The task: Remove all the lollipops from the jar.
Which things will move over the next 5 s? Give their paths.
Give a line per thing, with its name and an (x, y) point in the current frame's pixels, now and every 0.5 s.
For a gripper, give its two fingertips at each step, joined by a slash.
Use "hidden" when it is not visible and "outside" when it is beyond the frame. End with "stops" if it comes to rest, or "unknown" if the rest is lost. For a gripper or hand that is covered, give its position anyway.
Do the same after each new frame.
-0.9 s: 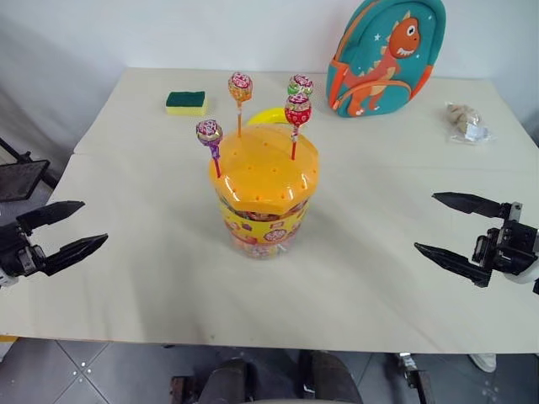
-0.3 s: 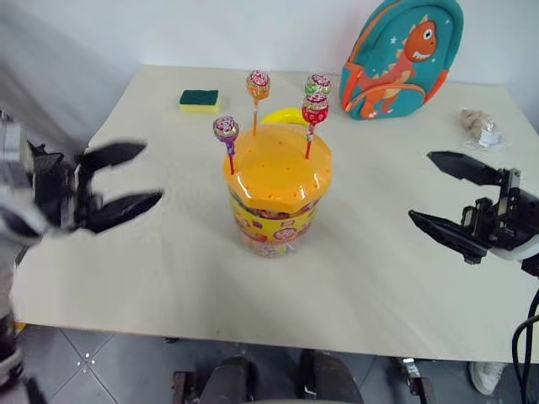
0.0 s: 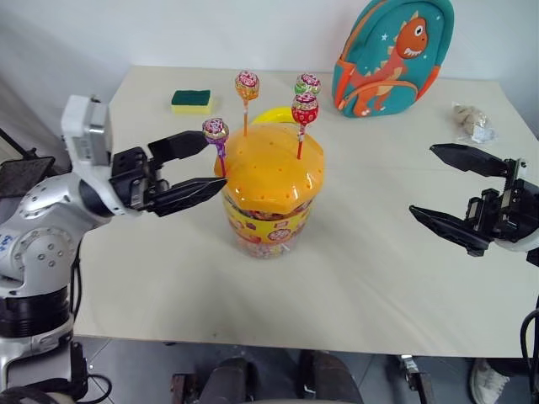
purple lollipop: (217, 144) (196, 112) (117, 211) (111, 234) (143, 212) (148, 208) (151, 205) (144, 207) stops
orange lollipop: (247, 98) (247, 97) (248, 97) (240, 99) (251, 98) (250, 98) (256, 95) (159, 62) (116, 194) (119, 256) (127, 253)
left gripper: (211, 136)/(227, 180) (211, 110)/(219, 119) (128, 209)/(132, 211) (108, 245)/(120, 248) (103, 184)/(117, 208) (212, 102)/(225, 140) (256, 103)/(263, 117) (168, 75)/(174, 79) (121, 201)/(126, 204) (110, 256)/(124, 263) (80, 193)/(97, 219)
right gripper: (430, 148)/(409, 207) (425, 143)/(402, 200) (401, 155)/(383, 215) (383, 197)/(378, 259) (440, 160)/(422, 218) (466, 138)/(438, 191) (470, 140)/(437, 191) (438, 134)/(412, 193) (398, 159)/(385, 212) (388, 171)/(378, 219) (387, 137)/(379, 191)

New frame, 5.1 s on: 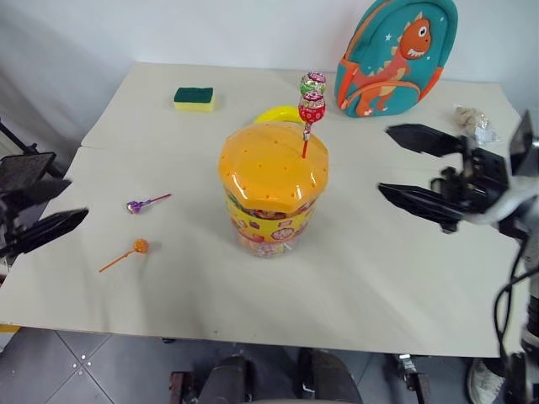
orange lollipop: (127, 253) (125, 259) (125, 261) (127, 260) (127, 260) (122, 263) (126, 260) (125, 261) (121, 263) (125, 261) (128, 259)
red lollipop: (310, 119) (308, 119) (327, 99) (445, 86) (431, 191) (417, 239) (420, 241) (422, 241) (416, 238) (421, 241) (425, 243)
green lollipop: (312, 99) (309, 99) (310, 101) (315, 103) (313, 101) (301, 100) (310, 100) (309, 103) (299, 100) (344, 109) (455, 136)
left gripper: (72, 181)/(89, 210) (105, 160)/(121, 200) (129, 147)/(142, 194) (164, 170)/(170, 220) (181, 186)/(182, 237) (158, 167)/(162, 214) (152, 166)/(159, 208) (162, 158)/(169, 204) (168, 155)/(175, 202) (172, 158)/(177, 205) (184, 168)/(182, 220)
right gripper: (386, 130)/(378, 185) (321, 135)/(315, 171) (300, 127)/(297, 134) (420, 107)/(410, 116) (441, 189)/(422, 207) (440, 152)/(418, 189) (324, 111)/(311, 141) (347, 70)/(342, 77) (314, 118)/(308, 141) (321, 112)/(317, 125) (442, 136)/(438, 140)

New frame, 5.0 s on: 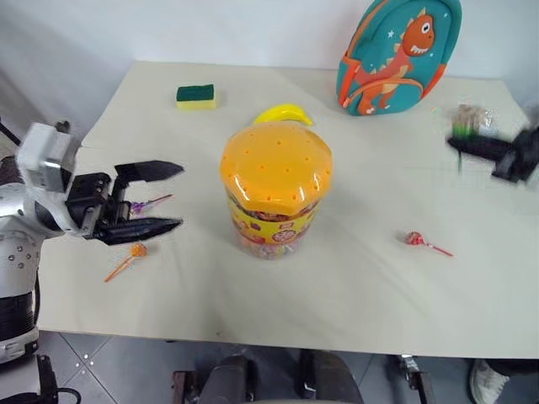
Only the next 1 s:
purple lollipop: (148, 204) hidden (136, 209)
green lollipop: (462, 138) (459, 239) (451, 242)
left gripper: (184, 169)/(183, 221) (199, 204)/(190, 257) (167, 199)/(173, 240)
right gripper: (450, 137)/(446, 141) (461, 233)/(455, 240) (471, 187)/(449, 222)

